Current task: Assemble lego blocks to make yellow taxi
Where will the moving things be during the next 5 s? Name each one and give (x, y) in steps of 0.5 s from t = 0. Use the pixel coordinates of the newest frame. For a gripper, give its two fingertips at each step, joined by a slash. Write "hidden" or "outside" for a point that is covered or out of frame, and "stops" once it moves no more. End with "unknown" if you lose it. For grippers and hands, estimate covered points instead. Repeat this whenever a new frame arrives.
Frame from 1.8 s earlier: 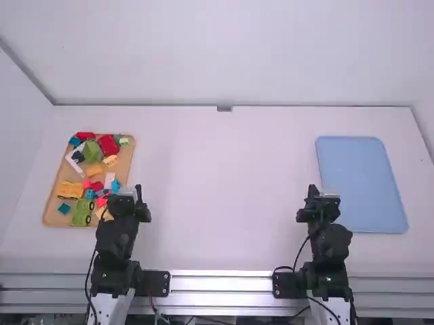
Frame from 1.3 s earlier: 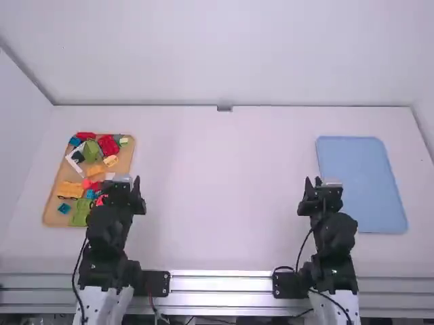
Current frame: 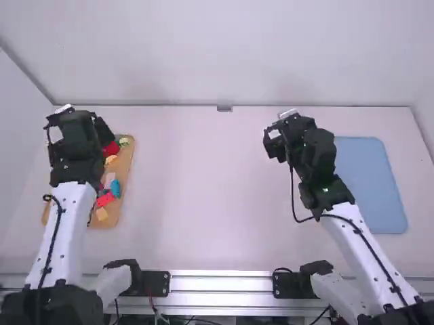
robot's left gripper: (68, 141)/(96, 125) (46, 160)/(70, 137) (56, 171)/(78, 150) (61, 190)/(73, 167) (64, 201)/(75, 177) (66, 201)/(79, 177) (67, 203)/(79, 179) (72, 204)/(81, 184) (67, 199)/(78, 181) (66, 198)/(76, 181) (67, 196)/(76, 183)
robot's right gripper: (266, 131)/(295, 116) (260, 122)/(291, 106) (260, 121)/(292, 107) (260, 121)/(292, 107) (260, 121)/(291, 107) (260, 123)/(291, 109) (260, 123)/(291, 109) (260, 123)/(291, 109) (260, 124)/(291, 110) stops

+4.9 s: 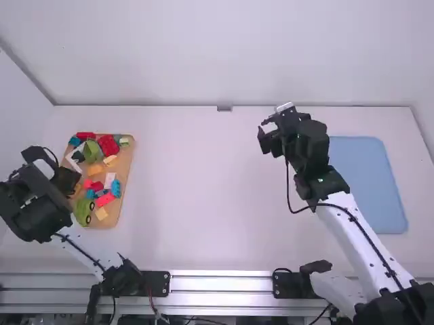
yellow wheeled car base: (68, 190) (108, 177) (148, 165) (191, 165) (219, 191) (223, 195) stops
robot's left gripper: (67, 196)/(76, 182) (66, 198)/(75, 184) (78, 164)/(92, 153) (181, 163)/(193, 173) (210, 180)/(215, 201) (210, 182)/(214, 202) (169, 137)/(194, 149) (111, 158)/(138, 146) (76, 182)/(101, 160) (68, 198)/(92, 175) (80, 212)/(105, 194)

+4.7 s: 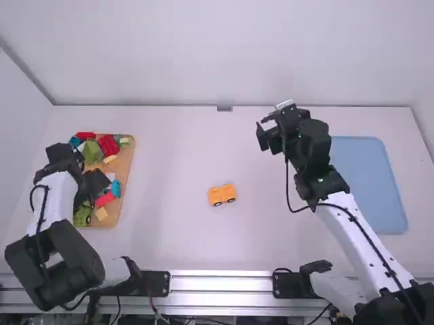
small yellow brick: (102, 214) (102, 214) (102, 214) (101, 213) (116, 199) (152, 182) (178, 184) (191, 190) hidden hidden hidden
robot's left gripper: (78, 204)/(103, 184) (83, 217)/(106, 199) (95, 220)/(112, 206) (101, 217)/(106, 212) (102, 200)/(108, 195) (151, 180)/(158, 176) (177, 187)/(181, 181) (188, 194)/(190, 187) (188, 196)/(189, 189) (189, 196)/(189, 189) (188, 201)/(190, 185)
robot's right gripper: (258, 123)/(289, 108) (257, 123)/(288, 107) (255, 123)/(286, 107) (255, 123)/(286, 107) (255, 123)/(286, 108) (255, 125)/(285, 110) (255, 128)/(285, 114) (255, 129)/(285, 114) (255, 131)/(284, 116) stops

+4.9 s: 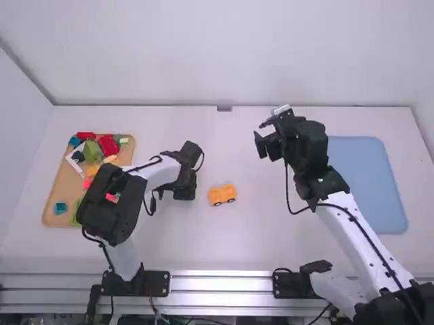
robot's left gripper: (189, 198)/(190, 188) (182, 212)/(187, 187) (179, 162)/(206, 154) (174, 140)/(186, 165) (174, 156)/(170, 181) (180, 166)/(179, 193) (184, 168)/(187, 192) (195, 180)/(194, 203) (190, 181)/(191, 205) (191, 190)/(191, 199) (191, 189)/(192, 196)
robot's right gripper: (255, 132)/(284, 118) (255, 133)/(284, 118) (255, 133)/(284, 118) (255, 132)/(284, 117) (255, 132)/(284, 117) (252, 141)/(279, 123) (238, 186)/(245, 155) (232, 187)/(233, 160) (233, 191)/(233, 163) (231, 193)/(230, 164) (230, 195)/(230, 167)

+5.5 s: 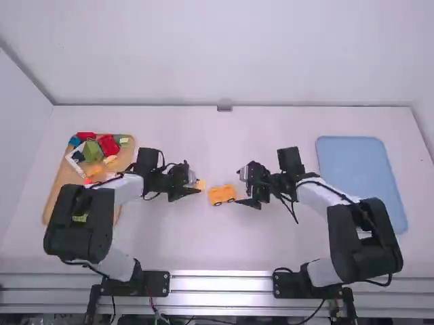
small yellow brick: (199, 185) (211, 190) (211, 190) (211, 190) (212, 190) (212, 190) (212, 190) (213, 190) (214, 192) stops
robot's left gripper: (199, 183)/(199, 190) (211, 186)/(212, 194) (211, 188)/(212, 196) (211, 187)/(212, 194) (211, 187)/(213, 195) (211, 188)/(212, 196) (211, 187)/(213, 194) (212, 190)/(213, 198) (213, 191)/(213, 198) stops
robot's right gripper: (235, 201)/(237, 173) (236, 206)/(235, 180) (231, 203)/(226, 178) (226, 206)/(221, 183) (226, 203)/(222, 184) (225, 202)/(222, 187) (223, 200)/(221, 186) (222, 205)/(221, 190) stops

